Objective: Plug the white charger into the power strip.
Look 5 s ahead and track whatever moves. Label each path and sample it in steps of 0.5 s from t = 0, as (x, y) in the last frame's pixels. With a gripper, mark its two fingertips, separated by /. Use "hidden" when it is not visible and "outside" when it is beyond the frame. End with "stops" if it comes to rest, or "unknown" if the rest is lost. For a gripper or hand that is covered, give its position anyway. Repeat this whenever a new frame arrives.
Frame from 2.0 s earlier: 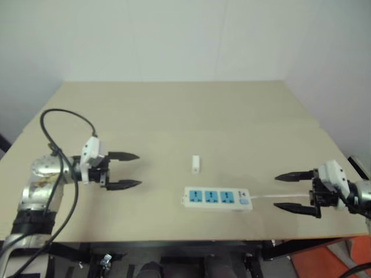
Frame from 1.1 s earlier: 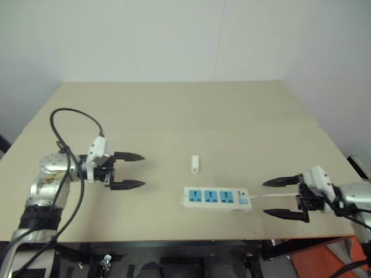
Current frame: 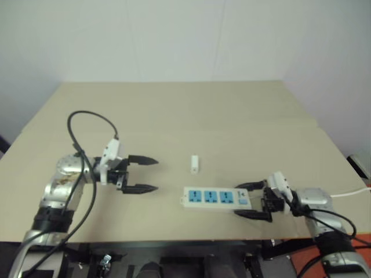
white power strip with blue sockets: (217, 199) (215, 196) (209, 196) (204, 197) (202, 200) (199, 203) (197, 203) stops
left gripper: (159, 162)/(158, 188) (160, 162)/(160, 187) (170, 141)/(165, 168) (194, 131)/(180, 155) (200, 139)/(179, 153) (197, 148)/(171, 151) (203, 153)/(177, 155) (207, 160)/(181, 165) (208, 159)/(185, 168) (205, 162)/(180, 167) (201, 164)/(180, 166)
right gripper: (234, 188)/(234, 212) (235, 187)/(233, 210) (228, 188)/(228, 211) (224, 188)/(223, 212) (222, 191)/(220, 215) (220, 195)/(217, 219) (218, 195)/(215, 220) (217, 195)/(214, 220) (218, 195)/(213, 220) (217, 195)/(212, 219) (217, 195)/(210, 218)

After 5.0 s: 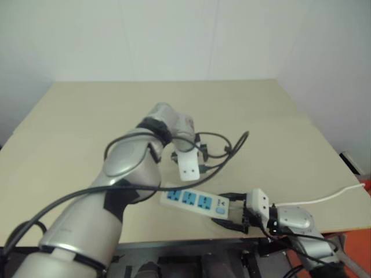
white power strip with blue sockets: (195, 201) (196, 201) (195, 200) (194, 199) (189, 196) (181, 192) (166, 188) (165, 191) (165, 195) stops
white charger: hidden hidden hidden (219, 144) (181, 95) (176, 135) (171, 159) (171, 171) (171, 176) (171, 184) (172, 189)
left gripper: (201, 164)/(180, 166) (197, 164)/(188, 166) (207, 153)/(200, 157) (217, 141)/(212, 148) (177, 93)/(181, 101) (173, 131)/(175, 140) (168, 153)/(170, 163) (168, 166)/(169, 175) (169, 170)/(170, 180) (169, 179)/(169, 188) (169, 183)/(170, 192)
right gripper: (217, 195)/(210, 218) (219, 196)/(211, 219) (218, 194)/(210, 217) (216, 193)/(210, 216) (211, 189)/(204, 212) (203, 185)/(198, 207) (190, 181)/(182, 202) (188, 182)/(182, 204) (187, 184)/(183, 207) stops

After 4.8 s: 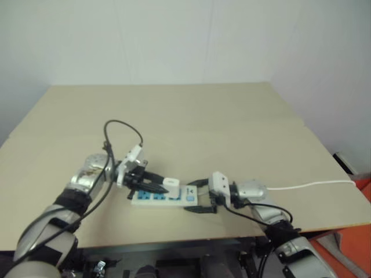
white power strip with blue sockets: (165, 196) (165, 196) (165, 196) (165, 196) (164, 197) (164, 197) (164, 197) (164, 197) (167, 196) (171, 195) (173, 195)
white charger: (171, 188) (173, 190) (173, 191) (173, 191) (172, 193) (173, 195) (173, 195) (173, 195) (176, 194) (181, 193) (183, 193)
left gripper: (169, 182)/(169, 192) (170, 184)/(171, 193) (171, 185)/(172, 194) (171, 185)/(172, 195) (170, 186)/(170, 197) (169, 188)/(171, 200) (168, 188)/(168, 206) (162, 185)/(157, 209) (152, 182)/(147, 209) (141, 179)/(137, 207) (134, 177)/(131, 207)
right gripper: (186, 185)/(183, 208) (186, 185)/(183, 208) (185, 185)/(182, 208) (185, 185)/(182, 208) (185, 185)/(182, 209) (185, 186)/(182, 209) (185, 186)/(182, 210) (184, 186)/(181, 209) (214, 183)/(211, 209) (251, 179)/(247, 209) (267, 180)/(262, 211)

